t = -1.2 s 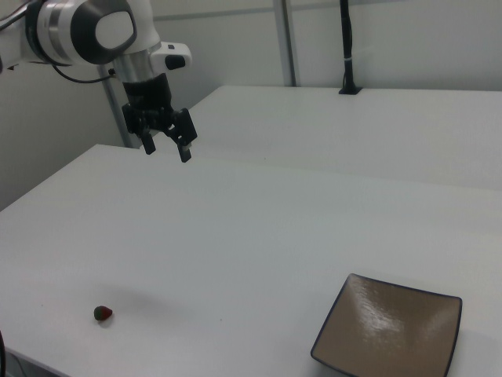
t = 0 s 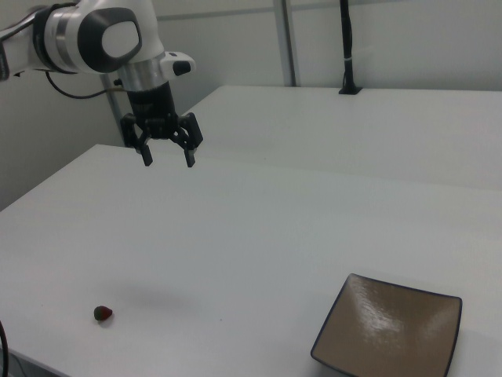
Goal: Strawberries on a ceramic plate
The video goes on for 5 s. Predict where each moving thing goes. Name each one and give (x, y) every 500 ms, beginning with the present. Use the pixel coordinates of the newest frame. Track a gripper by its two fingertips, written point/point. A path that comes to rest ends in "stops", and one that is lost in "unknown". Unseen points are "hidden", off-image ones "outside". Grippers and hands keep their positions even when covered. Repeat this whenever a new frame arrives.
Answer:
strawberry: (103, 313) (103, 313) (103, 313) (103, 313) (103, 313) (103, 313) (104, 313) (106, 313) (108, 301) (122, 274) (151, 240)
gripper: (191, 165)/(152, 165) (171, 187)/(130, 189) (135, 214)/(94, 217) (117, 257)/(76, 260) (123, 283)/(82, 286) (127, 300)/(86, 303) (122, 309)/(84, 313) (117, 314)/(93, 317) (113, 314)/(99, 315) (117, 267)/(104, 269) (140, 205)/(127, 206)

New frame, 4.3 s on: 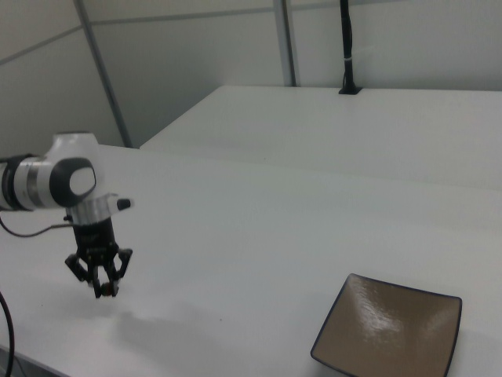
strawberry: (109, 289) (138, 255) (167, 221) (203, 198) (279, 233) (334, 276) (370, 321) (393, 340) (401, 344) stops
gripper: (114, 297)/(101, 298) (129, 226)/(115, 227) (159, 194)/(145, 194) (207, 202)/(192, 201) (287, 231)/(271, 231) (348, 289)/(332, 289) (380, 330)/(363, 329) (404, 348)/(385, 347) (423, 318)/(370, 317) (350, 227)/(300, 225) (254, 167)/(214, 158)

